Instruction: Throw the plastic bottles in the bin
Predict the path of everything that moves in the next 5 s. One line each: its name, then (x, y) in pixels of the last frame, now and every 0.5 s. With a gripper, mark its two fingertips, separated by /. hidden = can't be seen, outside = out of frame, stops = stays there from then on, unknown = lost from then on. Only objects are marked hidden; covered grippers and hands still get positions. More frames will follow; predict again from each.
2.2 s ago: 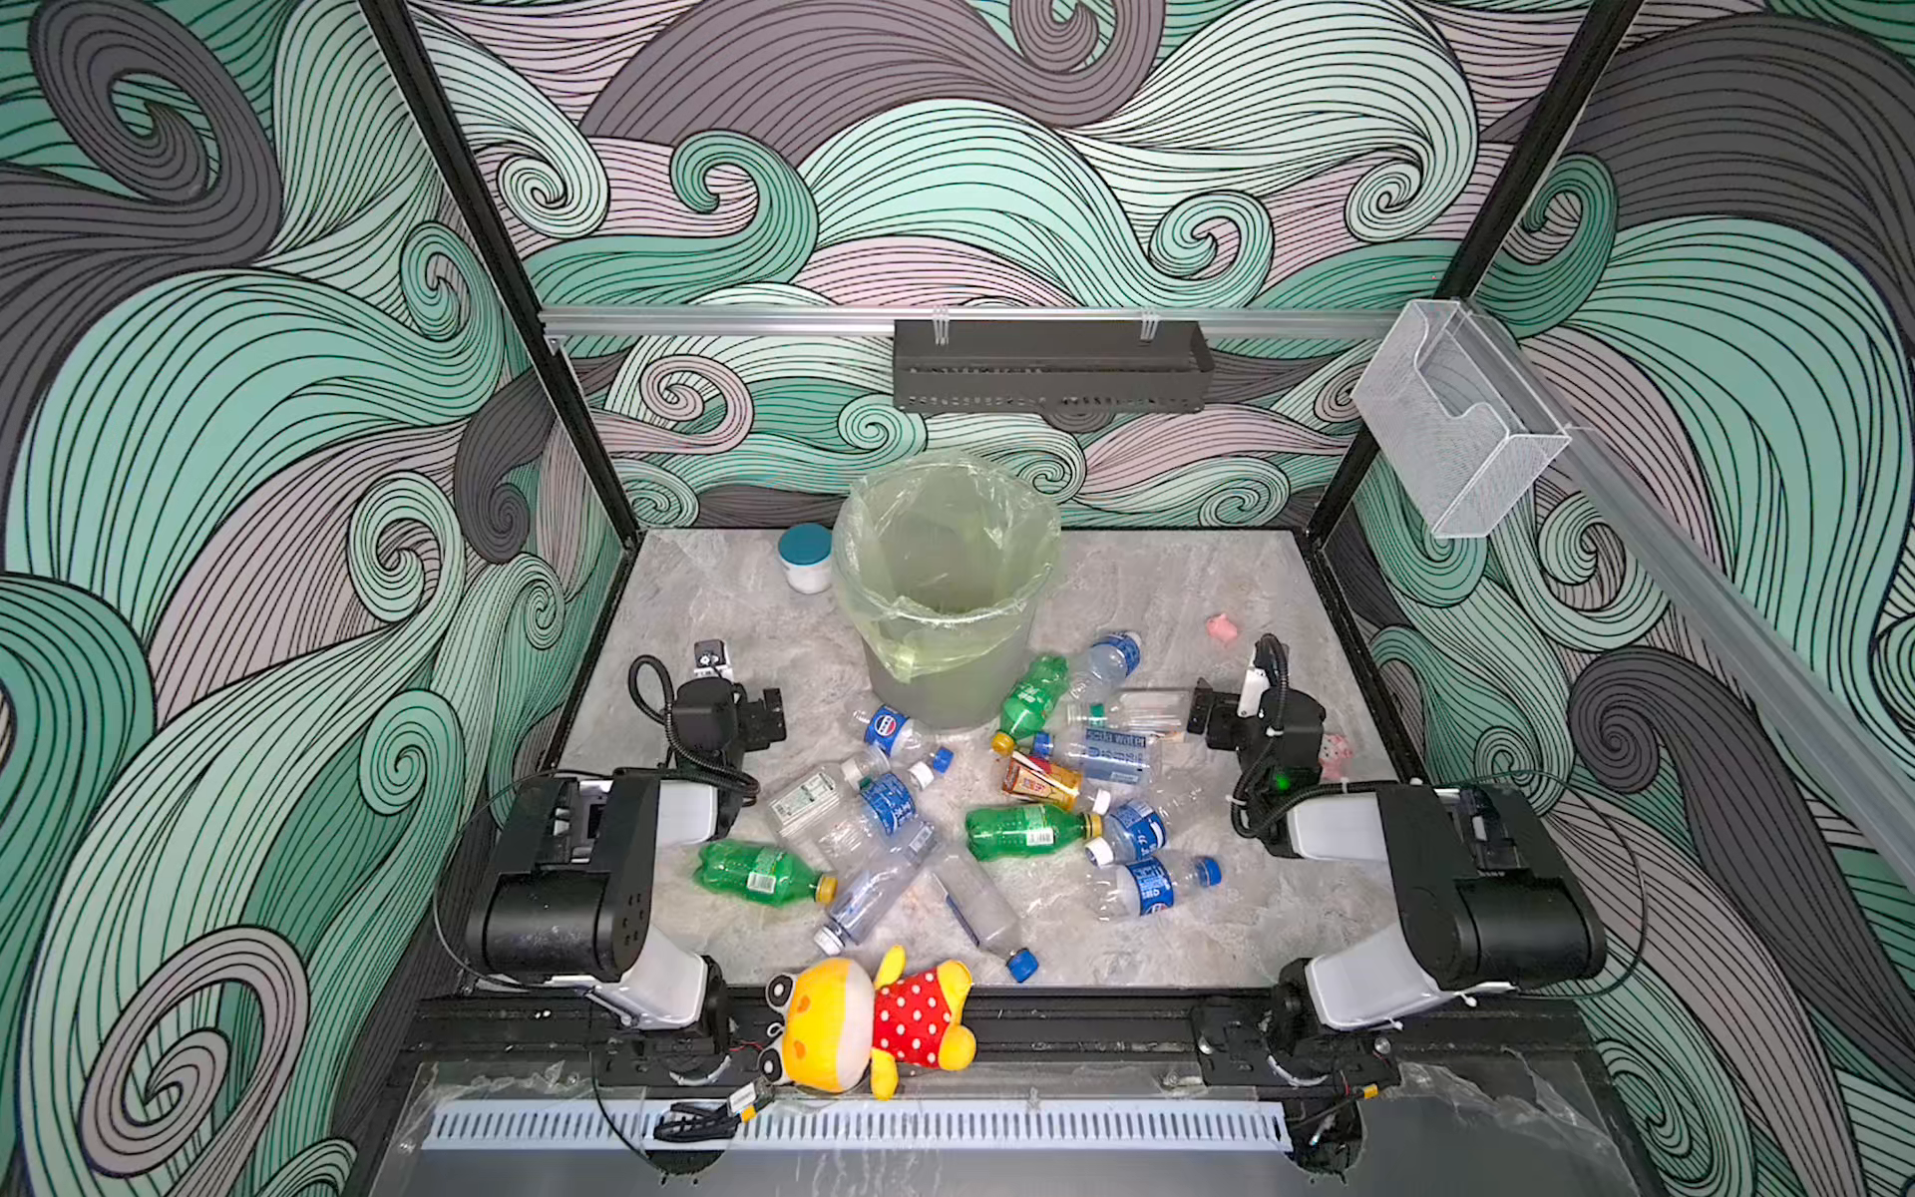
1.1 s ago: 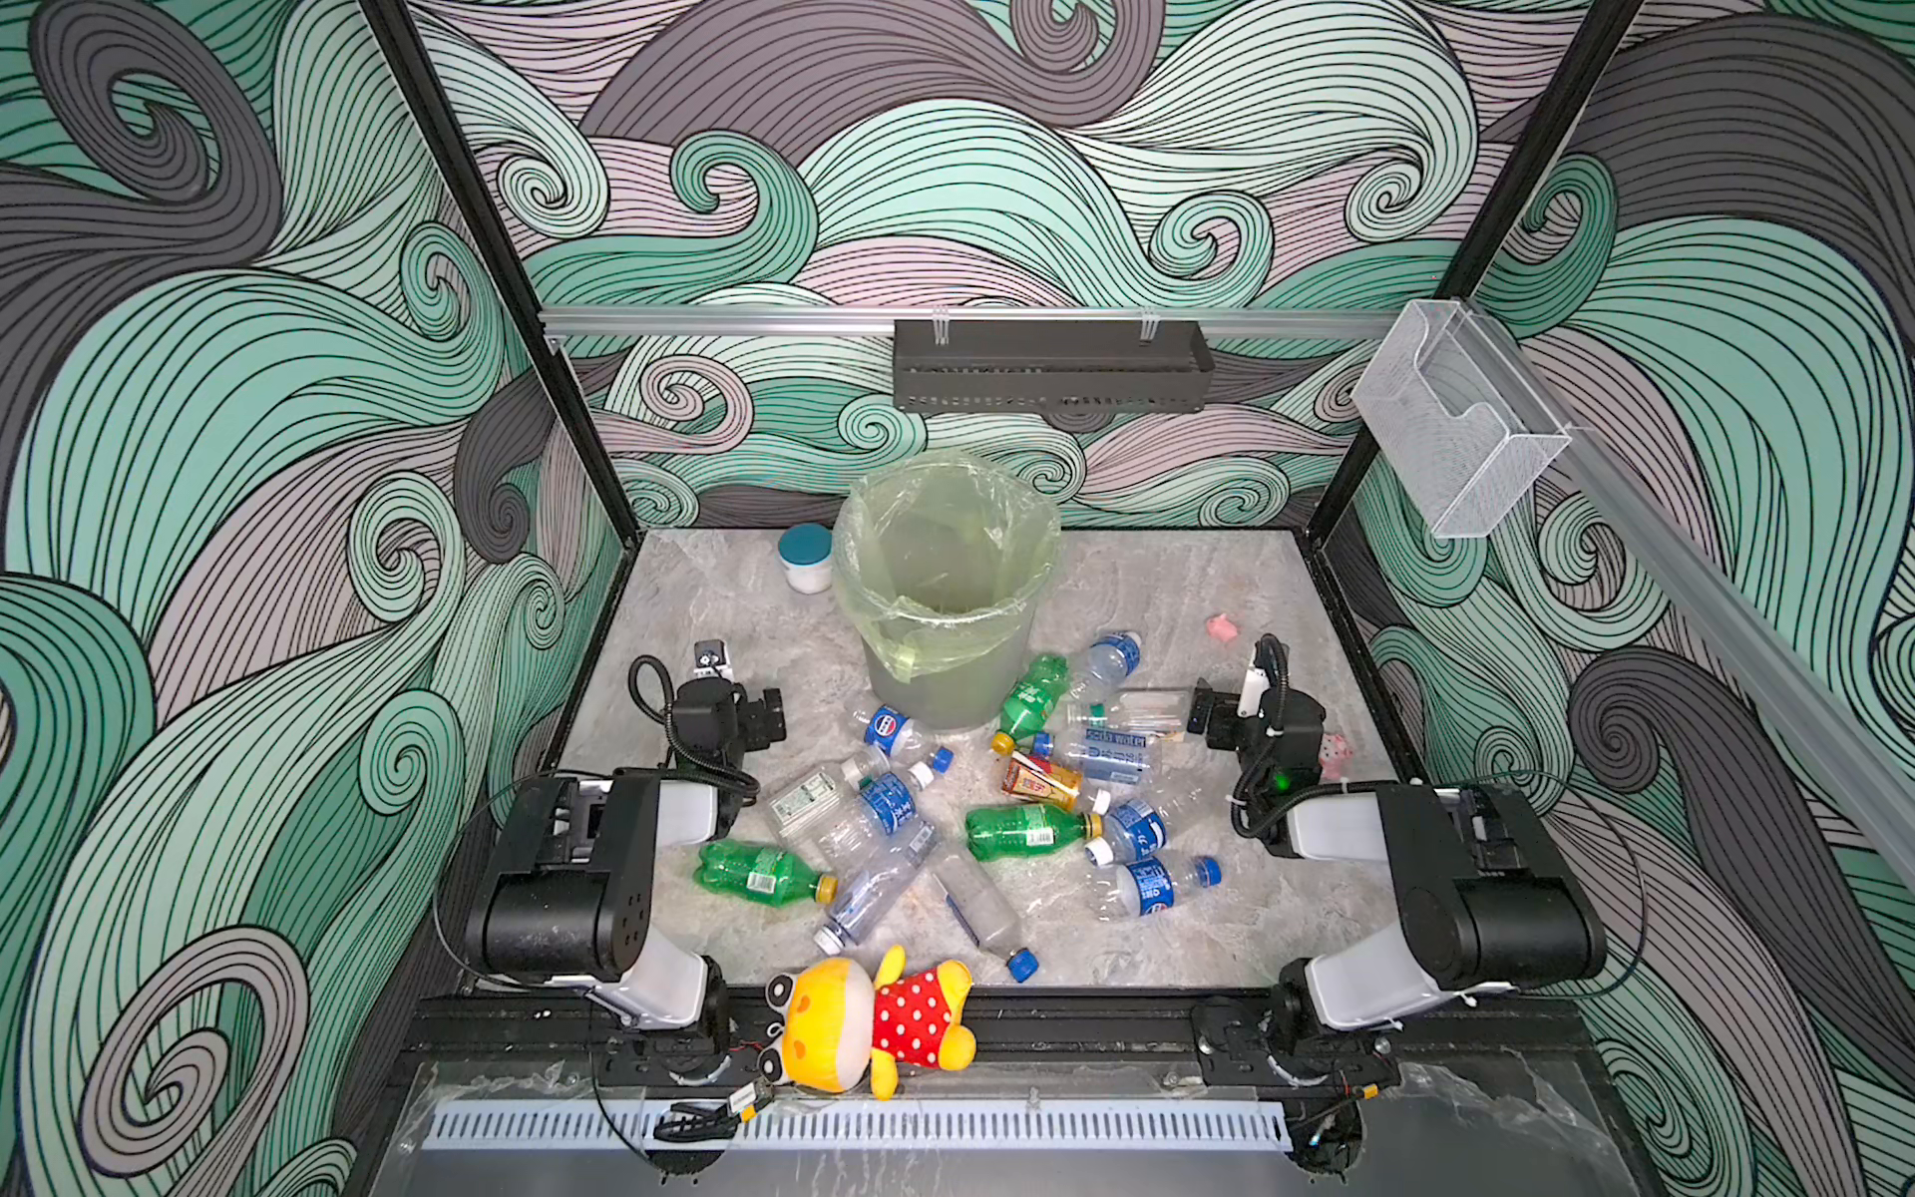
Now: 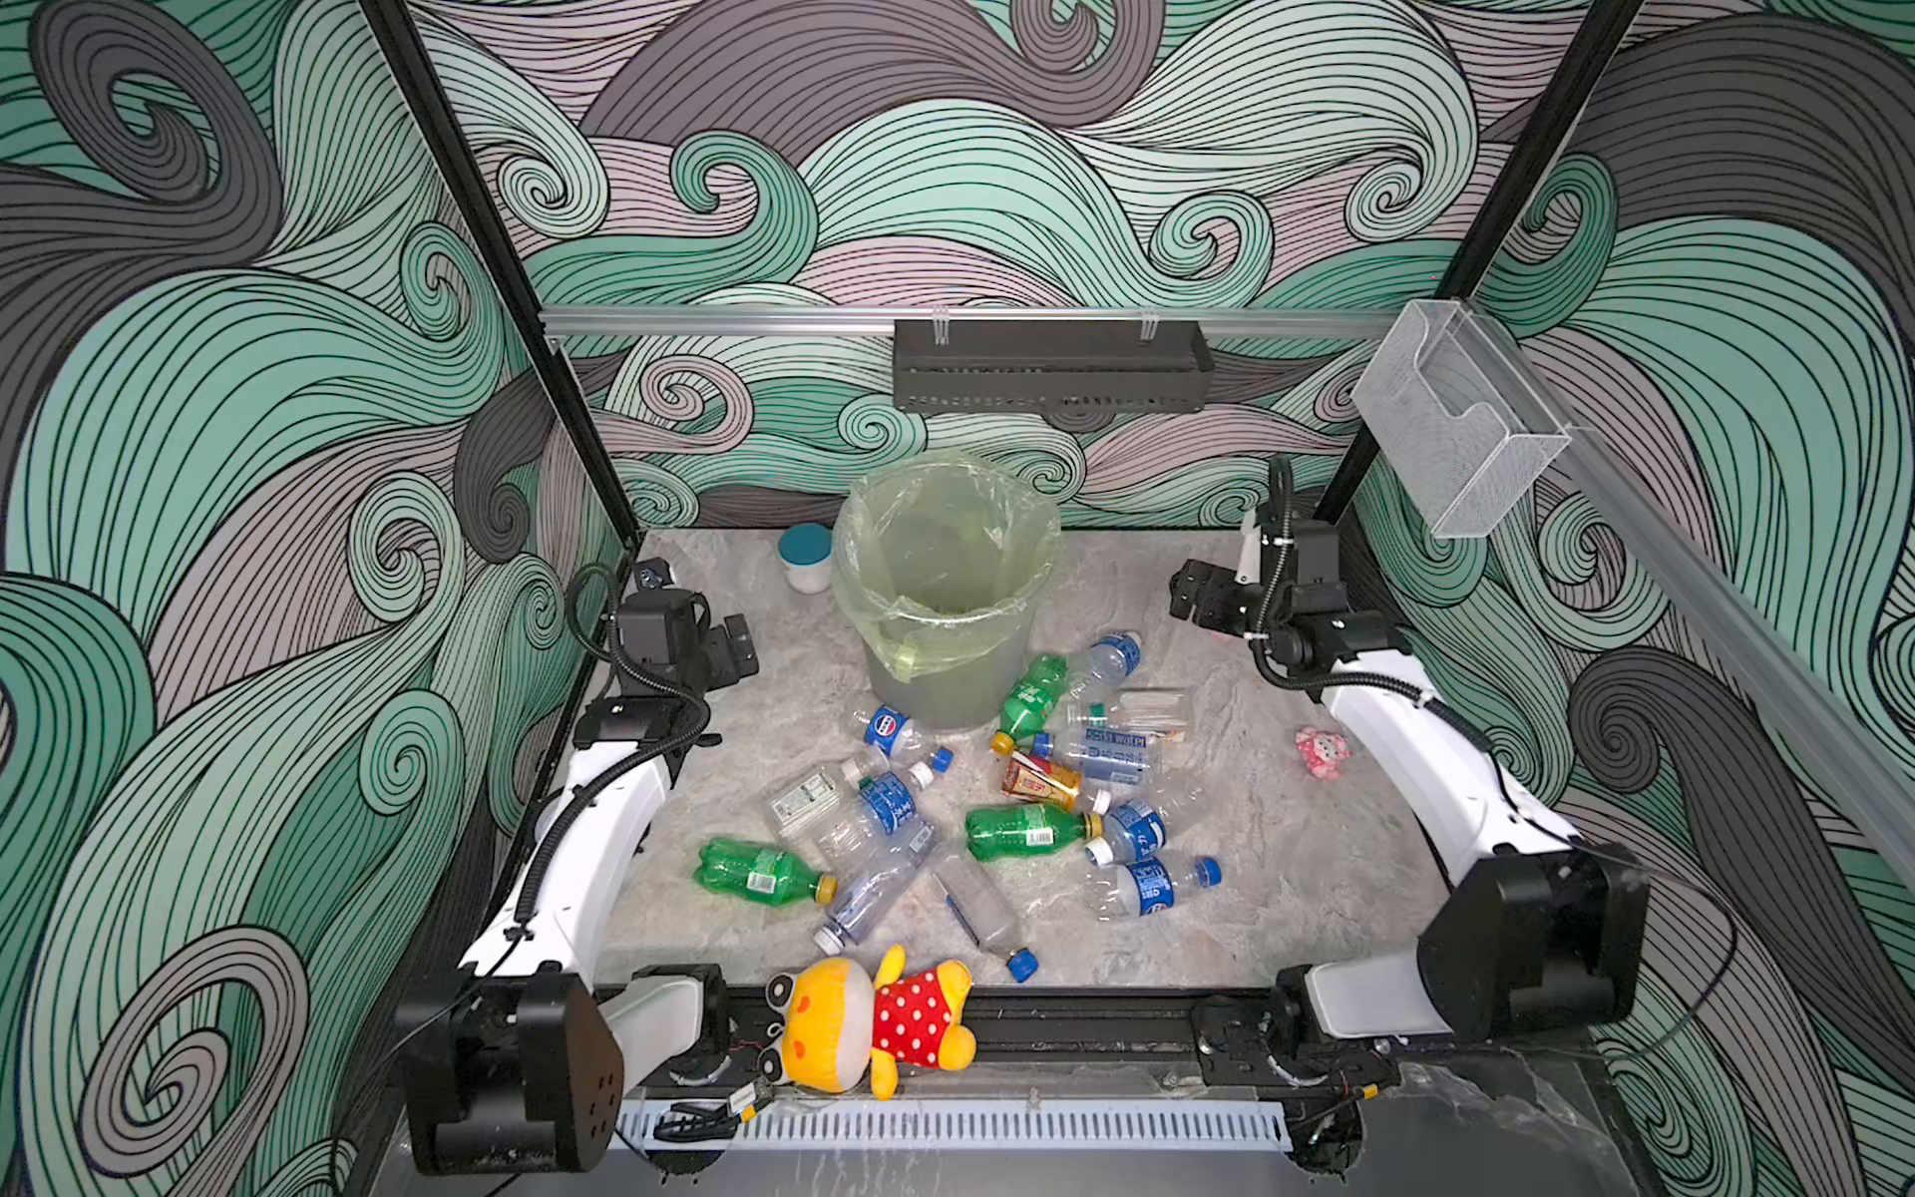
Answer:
blue-label bottle with white cap: (1101, 670) (1103, 670) (1104, 669) (1101, 661) (1101, 661) (1104, 645) (1123, 643) (1142, 652) (1099, 590) hidden hidden
robot's left gripper: (654, 650)/(734, 628) (664, 673)/(747, 652) (678, 694)/(757, 673) (671, 694)/(751, 671) (666, 694)/(747, 670) (664, 694)/(745, 670) (662, 700)/(743, 676) (670, 708)/(751, 685) stops
robot's right gripper: (1175, 582)/(1242, 601) (1107, 648)/(1167, 669) (1086, 644)/(1139, 669) (1081, 639)/(1128, 665) (1079, 652)/(1119, 675) (1086, 639)/(1119, 656) (1113, 601)/(1149, 608) (1123, 685)/(1161, 682) (1106, 682)/(1141, 674) (971, 512)/(1035, 493) (1093, 636)/(1167, 614)

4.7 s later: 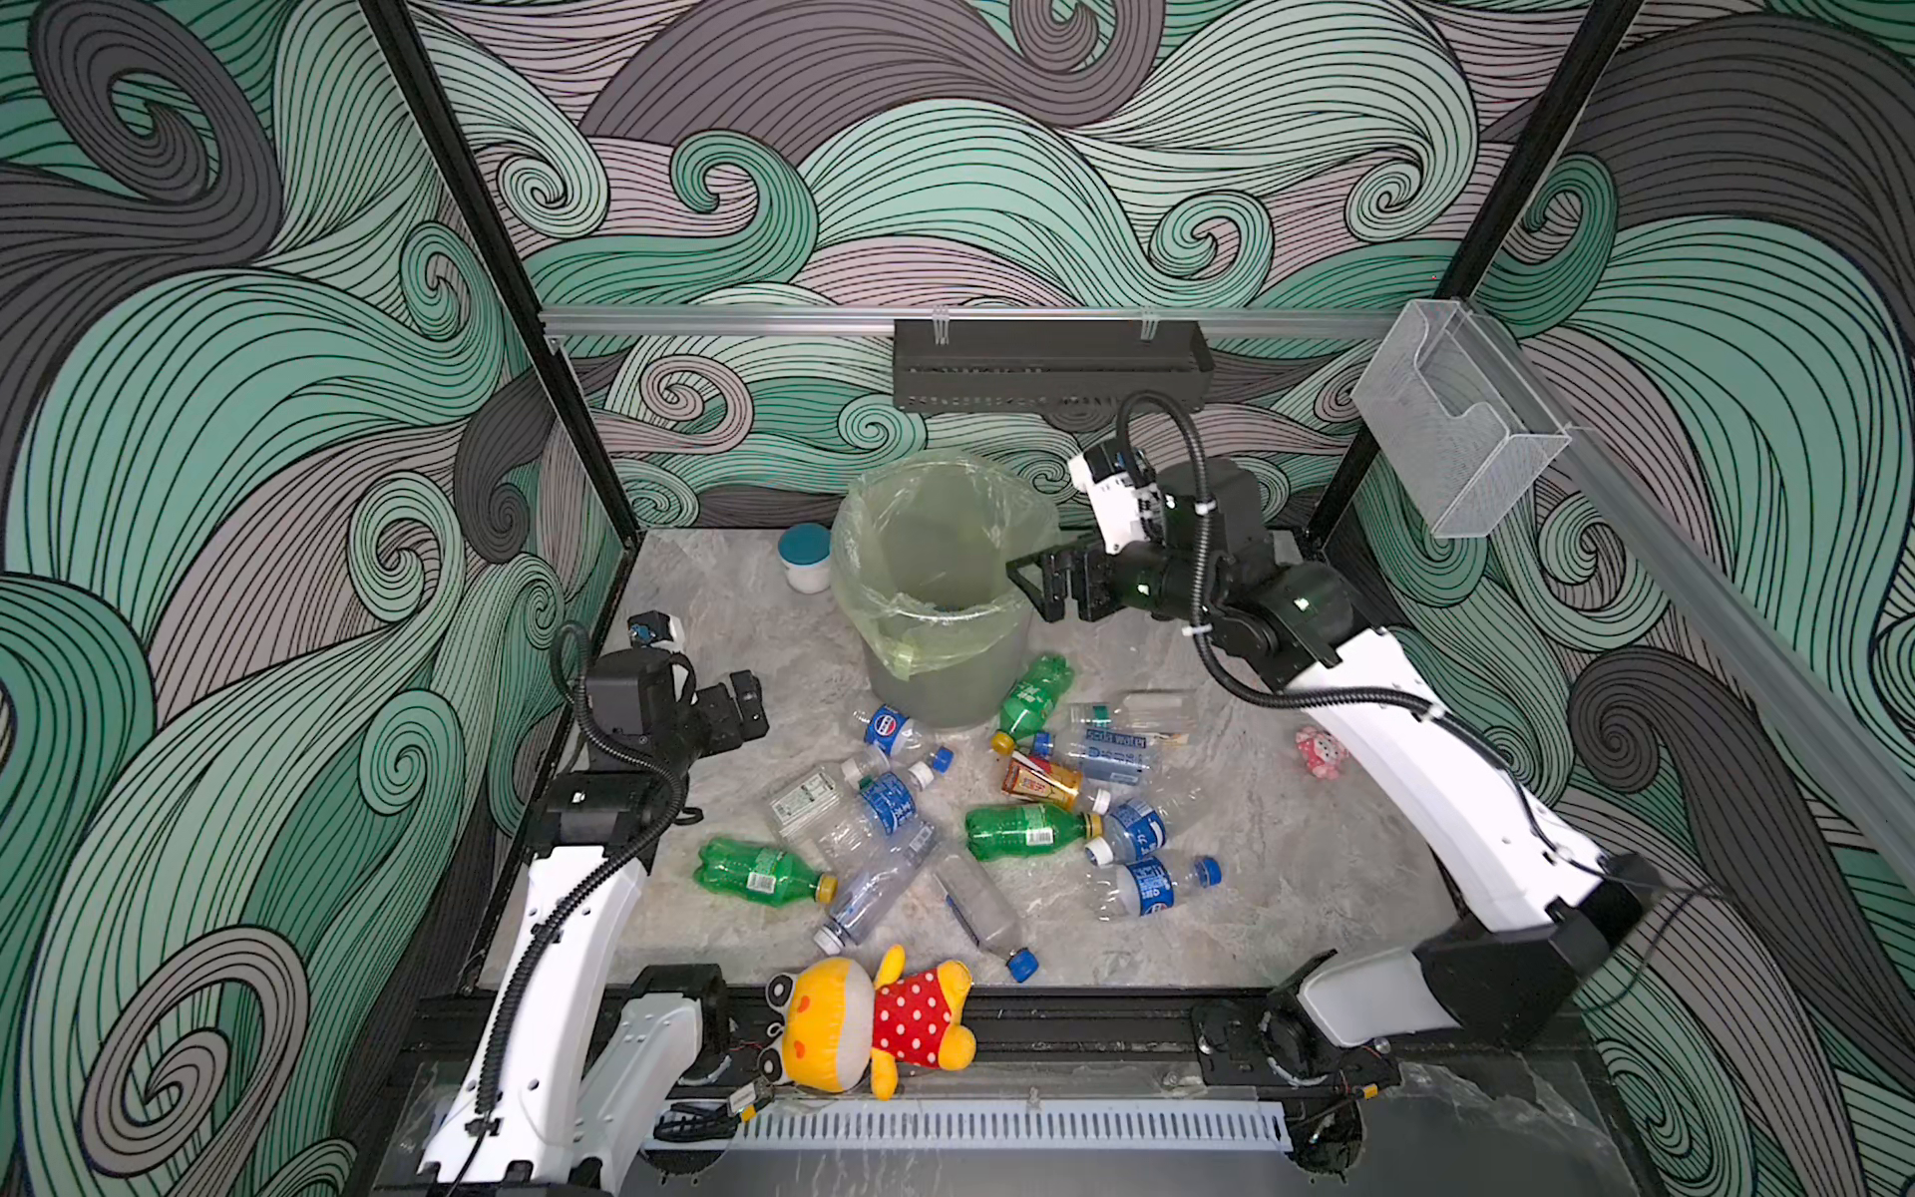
clear bottle with green neck band: (1134, 712) (1134, 712) (1134, 711) (1133, 700) (1132, 689) (1131, 673) (1133, 671) (1139, 676) (1153, 645) (1129, 616) (1050, 560)
robot's right gripper: (1009, 569)/(1077, 544) (1125, 692)/(1197, 688) (1129, 717)/(1200, 740) (1122, 708)/(1175, 736) (1120, 693)/(1170, 726) (1113, 658)/(1162, 690) (1109, 642)/(1161, 666) (1120, 661)/(1155, 672) (1126, 631)/(1160, 639) (1135, 647)/(1167, 653) (1110, 652)/(1138, 651)

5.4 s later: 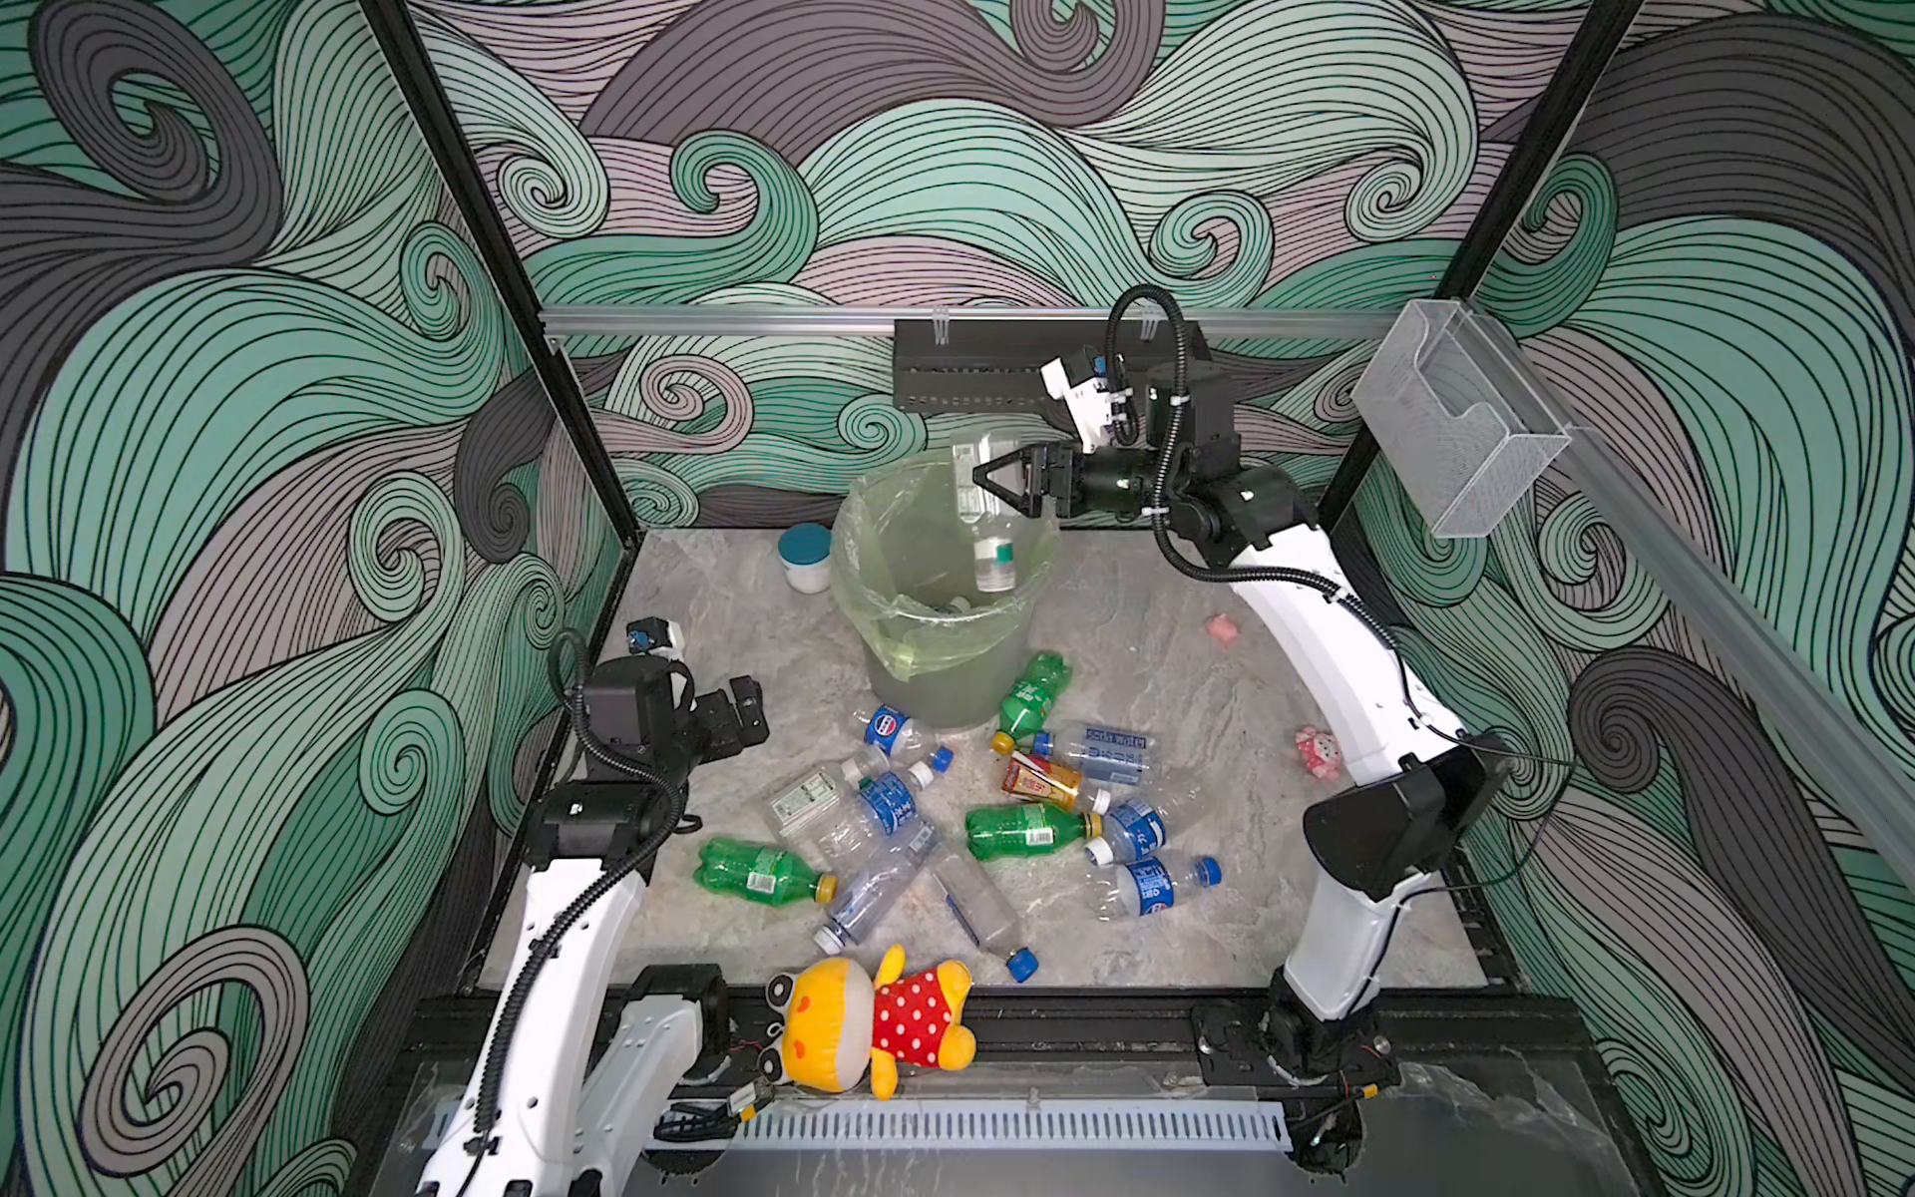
clear bottle with blue cap: (1098, 748) (1098, 748) (1094, 756) (1092, 762) (1094, 761) (1107, 747) (1128, 725) (1152, 698) (1153, 675) (1095, 608) hidden
robot's right gripper: (980, 473)/(1019, 467) (1061, 593)/(1119, 568) (1103, 727)/(1153, 680) (1090, 757)/(1136, 720) (1086, 764)/(1133, 729) (1090, 765)/(1133, 740) (1111, 751)/(1144, 740) (1139, 710)/(1173, 706) (1144, 683)/(1175, 679) (1100, 669)/(1127, 657) (977, 511)/(1028, 491)

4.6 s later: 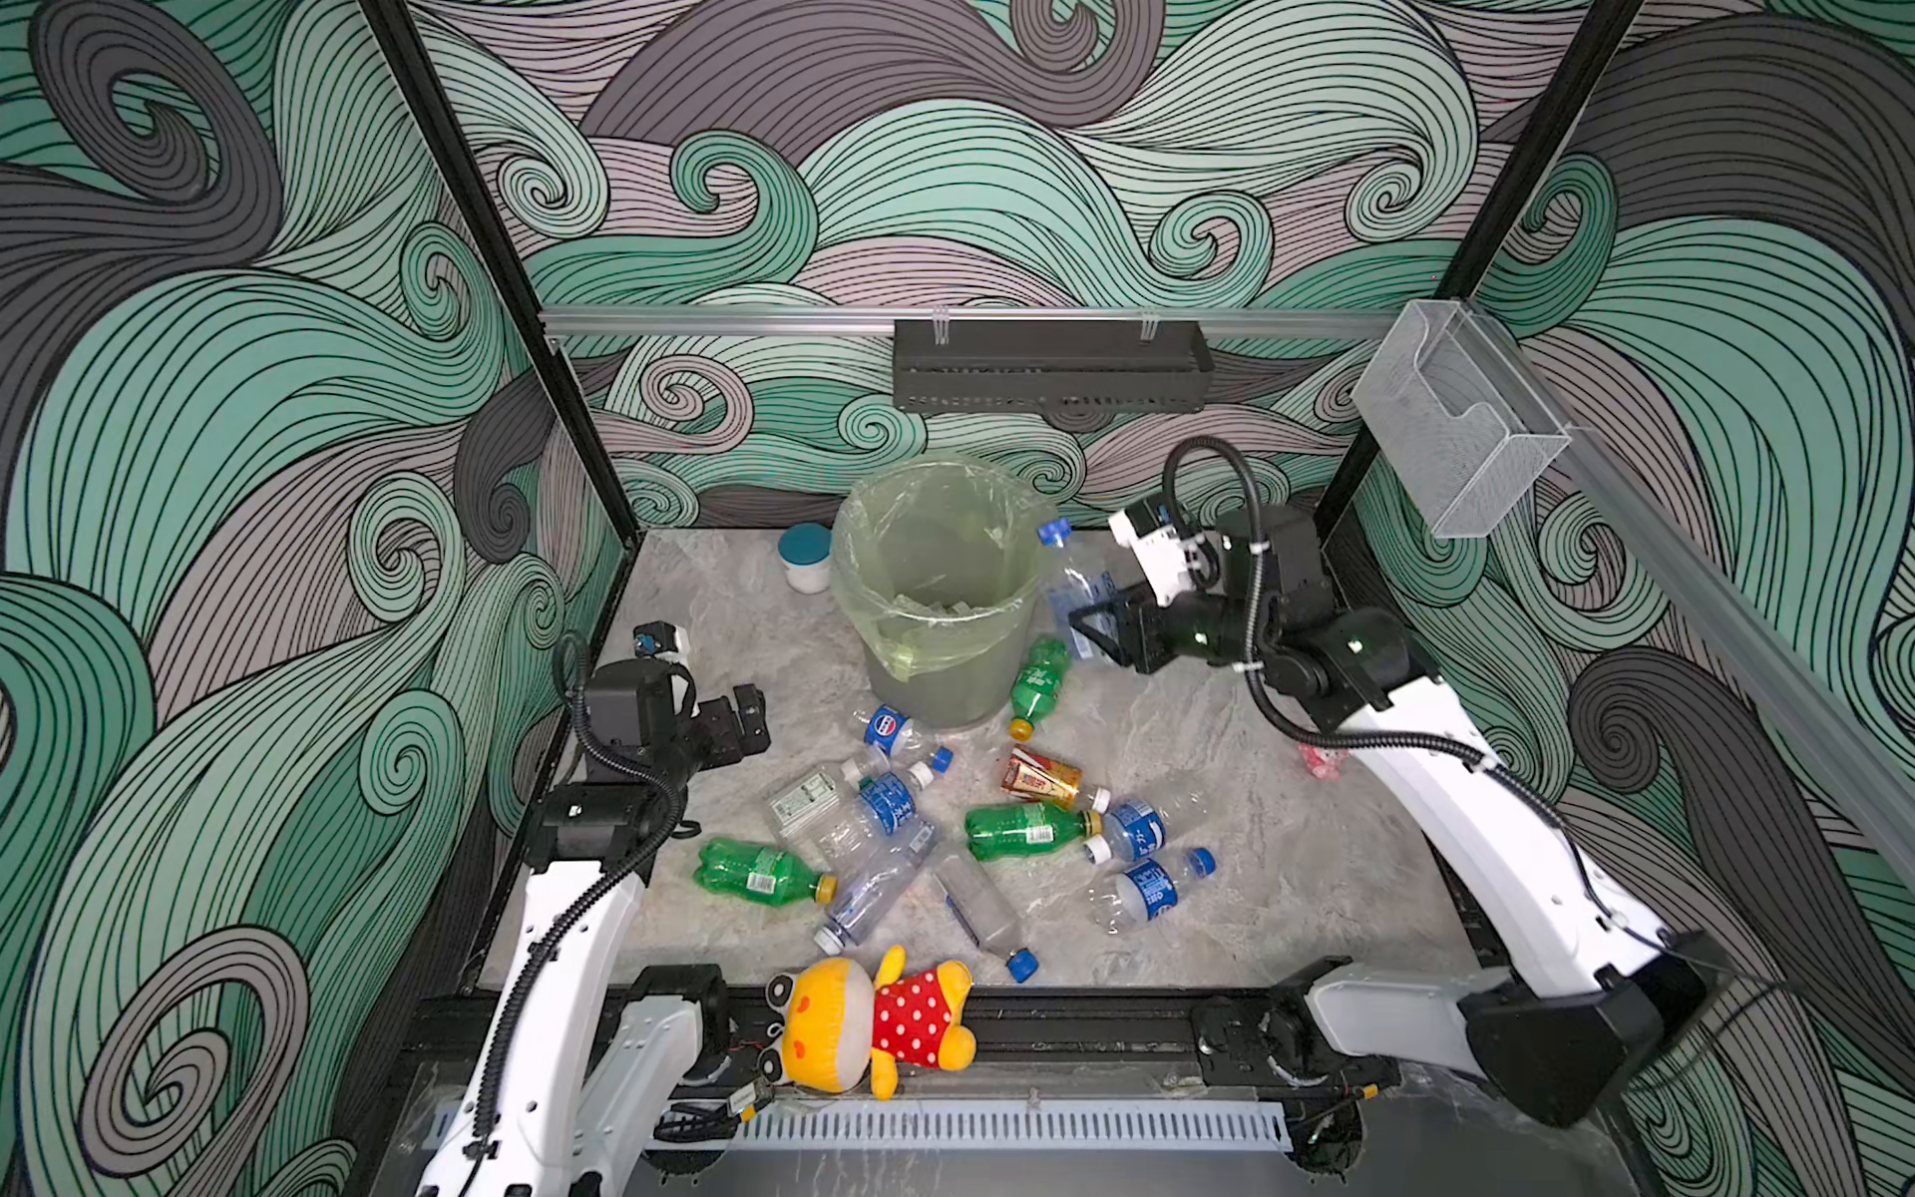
clear bottle with white label: (814, 793) (814, 793) (814, 793) (814, 793) (814, 793) (814, 790) (804, 773) (784, 751) (781, 709) (841, 494) hidden
robot's left gripper: (681, 714)/(761, 696) (690, 712)/(768, 702) (720, 720)/(793, 731) (781, 740)/(834, 775) (796, 765)/(843, 804) (794, 788)/(833, 819) (788, 774)/(819, 799) (758, 744)/(793, 765) (751, 721)/(793, 735) (814, 513)/(869, 530) (822, 543)/(903, 561)
robot's right gripper: (1074, 618)/(1100, 604) (988, 541)/(1045, 518) (1101, 642)/(1171, 618) (1123, 671)/(1194, 664) (1119, 681)/(1188, 678) (1119, 680)/(1186, 677) (1119, 683)/(1187, 680) (1117, 686)/(1185, 681) (1120, 693)/(1189, 687) (1122, 694)/(1192, 688) (1132, 723)/(1204, 716)

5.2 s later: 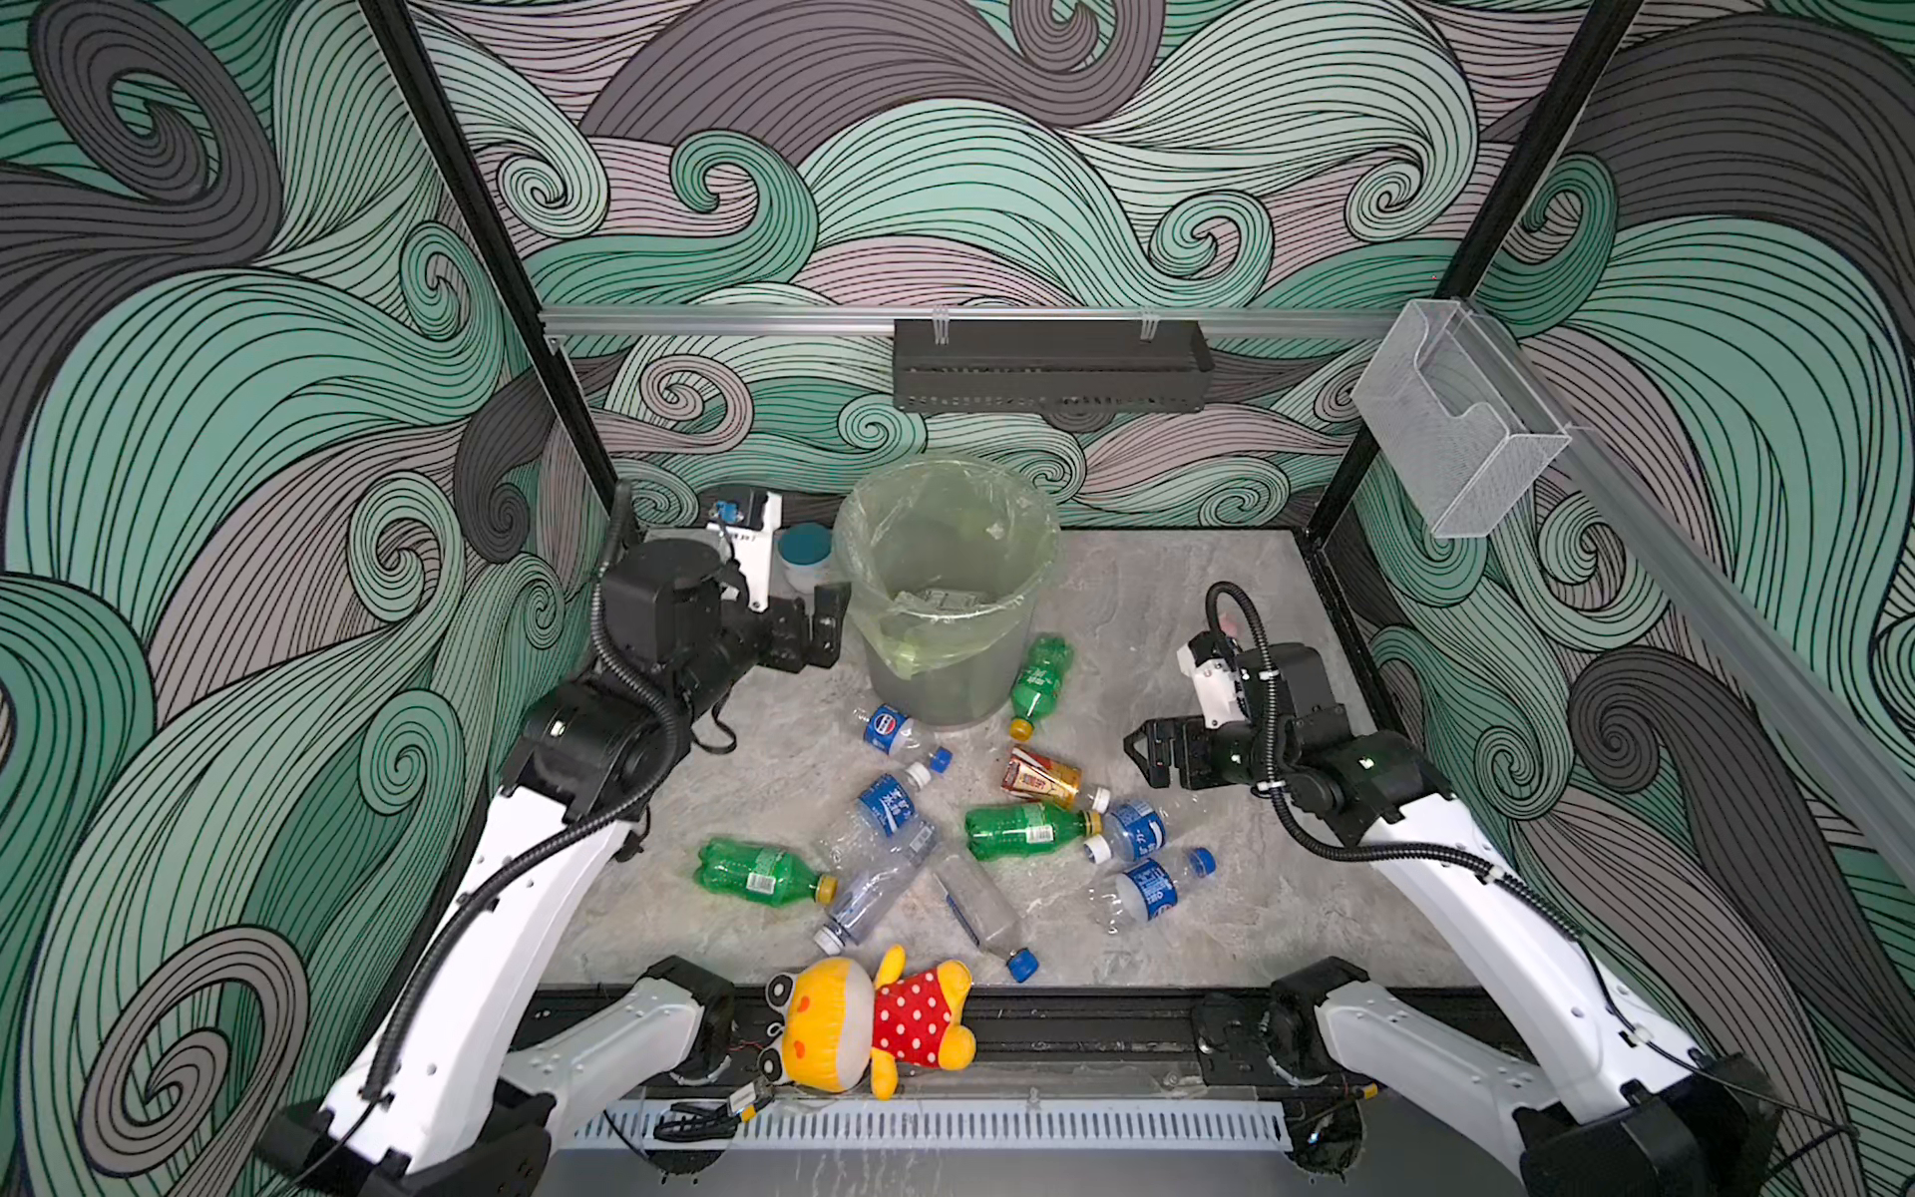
amber tea bottle: (1050, 778) (1050, 778) (1050, 778) (1050, 778) (1056, 772) (1086, 726) (1116, 707) (1083, 630) (953, 499) (916, 582) (907, 581)
robot's left gripper: (760, 570)/(851, 588) (715, 697)/(805, 704) (709, 722)/(798, 728) (710, 727)/(798, 735) (709, 727)/(797, 735) (706, 731)/(794, 738) (709, 731)/(797, 739) (708, 735)/(795, 743) (701, 742)/(789, 745) (676, 768)/(763, 735) (706, 855)/(772, 792)
robot's right gripper: (1127, 745)/(1197, 737) (1059, 757)/(1111, 733) (1025, 775)/(1068, 748) (1021, 785)/(1059, 760) (1028, 780)/(1059, 762) (1061, 723)/(1095, 713) (1095, 706)/(1130, 699) (1088, 623)/(1122, 615) (962, 469)/(1015, 457) (1065, 585)/(1127, 565) (1072, 632)/(1135, 617)

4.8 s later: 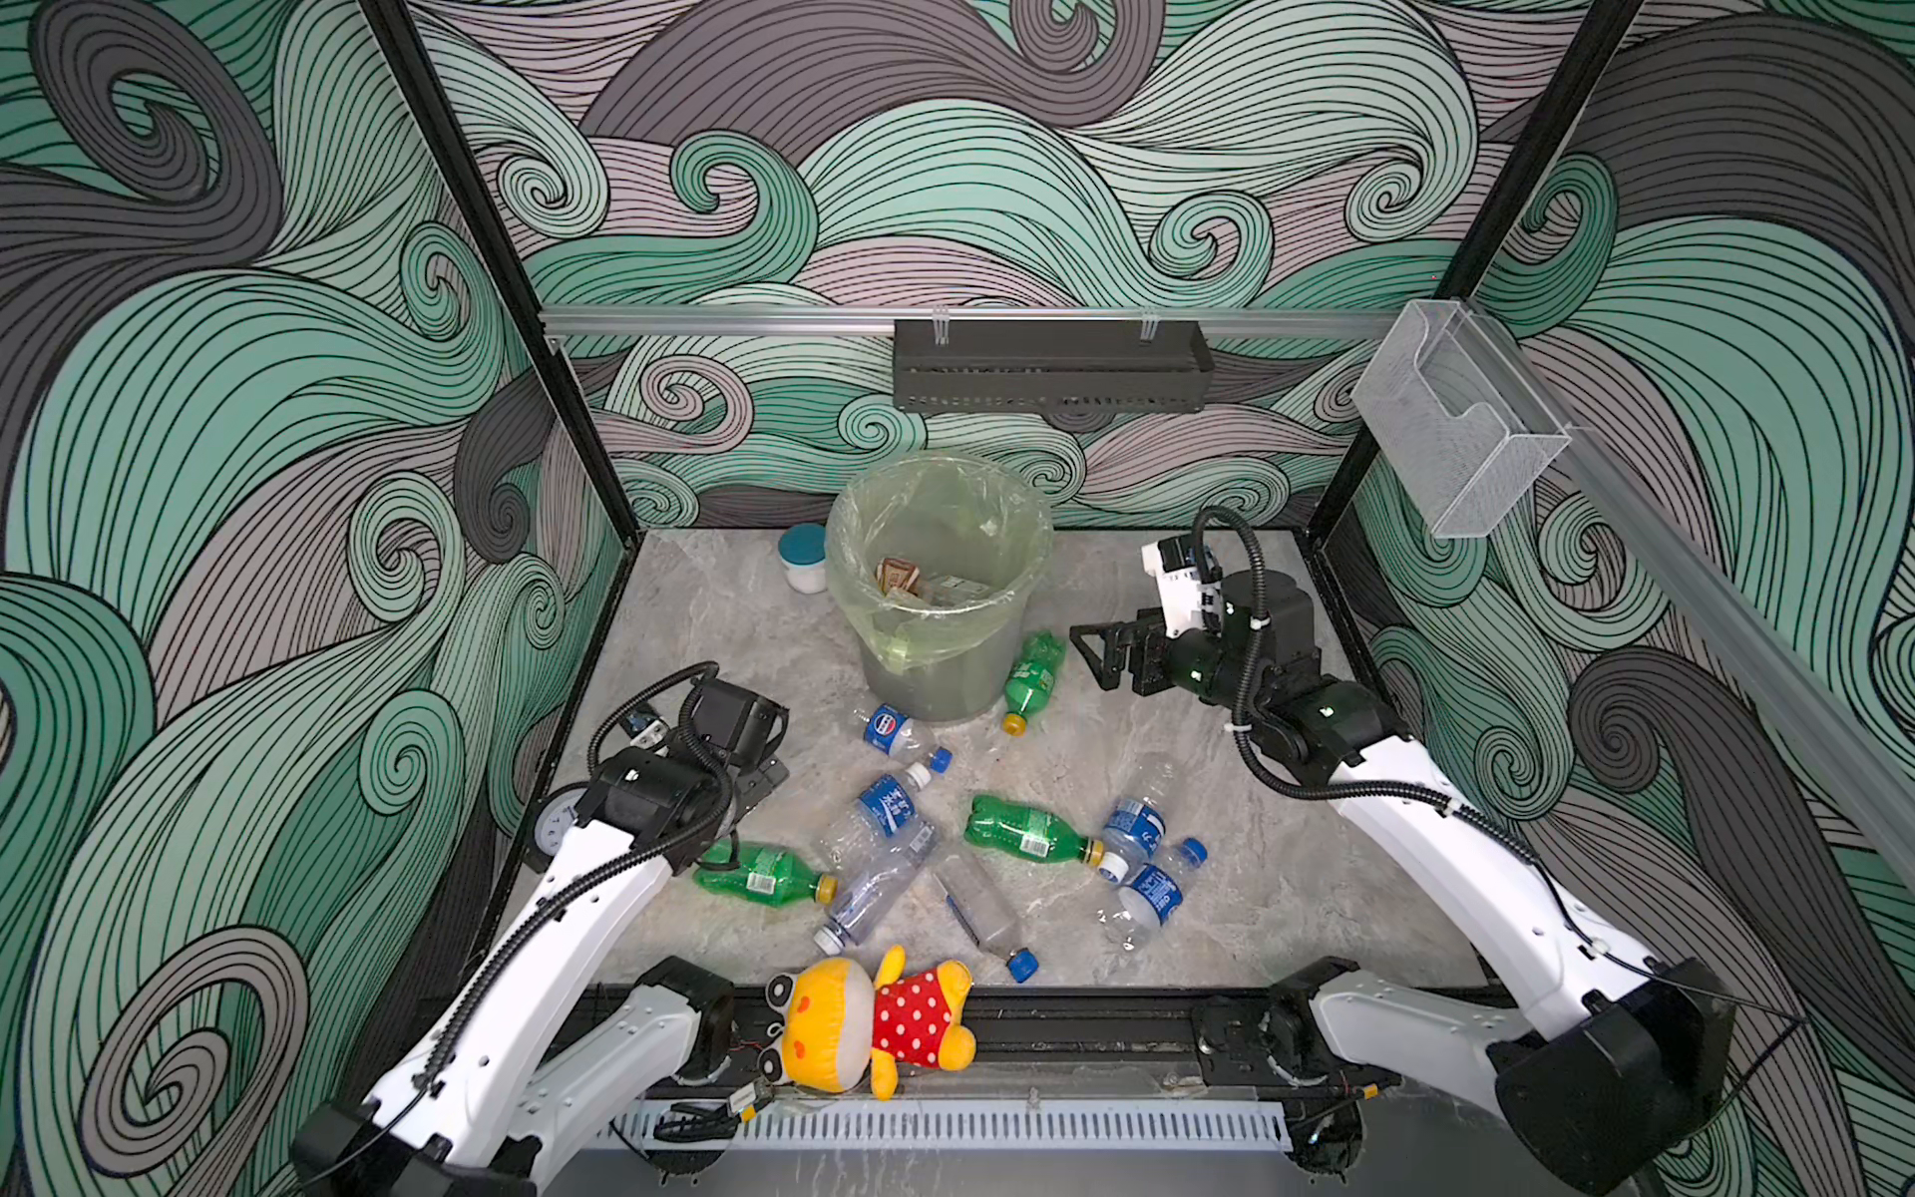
green bottle with yellow cap: (763, 874) (763, 874) (764, 885) (765, 871) (762, 811) (787, 715) (895, 603) (940, 579) (930, 594) stops
robot's left gripper: (683, 828)/(754, 766) (714, 888)/(776, 823) (734, 919)/(782, 860) (750, 891)/(773, 865) (740, 808)/(768, 790) (762, 728)/(796, 724) (839, 457)/(921, 456) (783, 577)/(868, 580) (731, 694)/(817, 696) (724, 708)/(811, 708) (710, 717)/(799, 714)
robot's right gripper: (1073, 631)/(1137, 616) (1067, 634)/(1130, 622) (1066, 636)/(1128, 624) (1069, 638)/(1133, 626) (1089, 661)/(1157, 645) (1110, 698)/(1182, 682) (1125, 720)/(1199, 706) (1140, 754)/(1217, 748) (1140, 822)/(1210, 831) (1114, 801)/(1171, 809) (1101, 779)/(1147, 786)

